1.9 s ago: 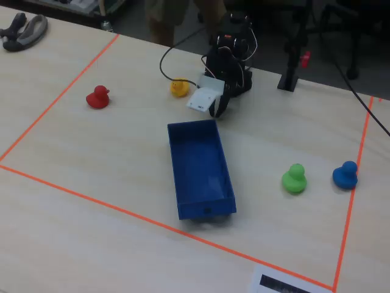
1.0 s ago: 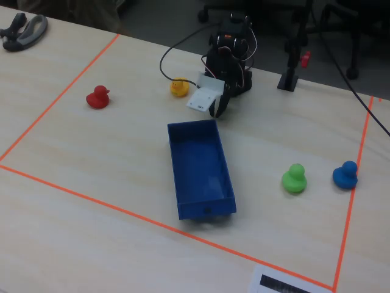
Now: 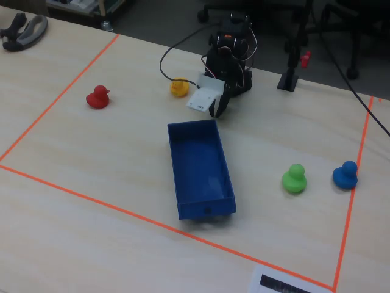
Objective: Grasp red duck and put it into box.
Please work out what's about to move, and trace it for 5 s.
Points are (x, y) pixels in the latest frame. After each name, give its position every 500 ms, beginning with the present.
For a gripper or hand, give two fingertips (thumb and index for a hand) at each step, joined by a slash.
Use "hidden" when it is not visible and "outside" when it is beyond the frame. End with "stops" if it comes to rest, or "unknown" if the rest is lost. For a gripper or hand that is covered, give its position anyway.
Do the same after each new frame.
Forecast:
human hand: outside outside outside outside outside outside outside (381, 100)/(388, 106) (381, 110)/(388, 117) (381, 123)/(388, 129) (379, 127)/(387, 133)
gripper: (214, 118)/(214, 118) (214, 118)/(214, 118) (213, 118)/(213, 118) (181, 93)/(186, 96) (133, 29)/(142, 40) (94, 17)/(92, 30) (78, 37)/(71, 52) (76, 55)/(70, 71) (83, 70)/(77, 88) (92, 82)/(89, 101) (96, 90)/(93, 109)

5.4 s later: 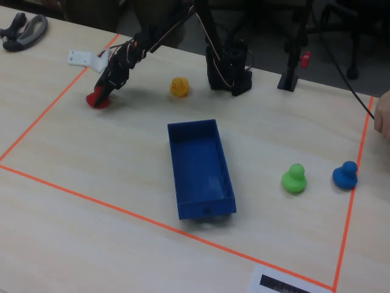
red rubber duck: (98, 98) (98, 95) (95, 81) (128, 66) (198, 73) (216, 114) (204, 154) (205, 161) (206, 169) stops
gripper: (94, 92)/(91, 107) (93, 93)/(93, 95) (92, 91)/(92, 93) (106, 63)/(105, 64) (206, 70)/(207, 70) (209, 120)/(211, 120) (193, 159)/(195, 161) (182, 141)/(190, 148) (178, 63)/(178, 63) (186, 90)/(186, 90) (194, 118)/(194, 118)

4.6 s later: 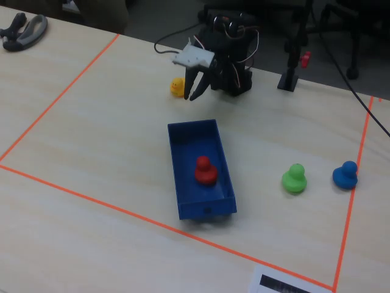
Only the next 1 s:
gripper: (186, 101)/(186, 101) (197, 118)/(197, 118) (201, 112)/(201, 112)

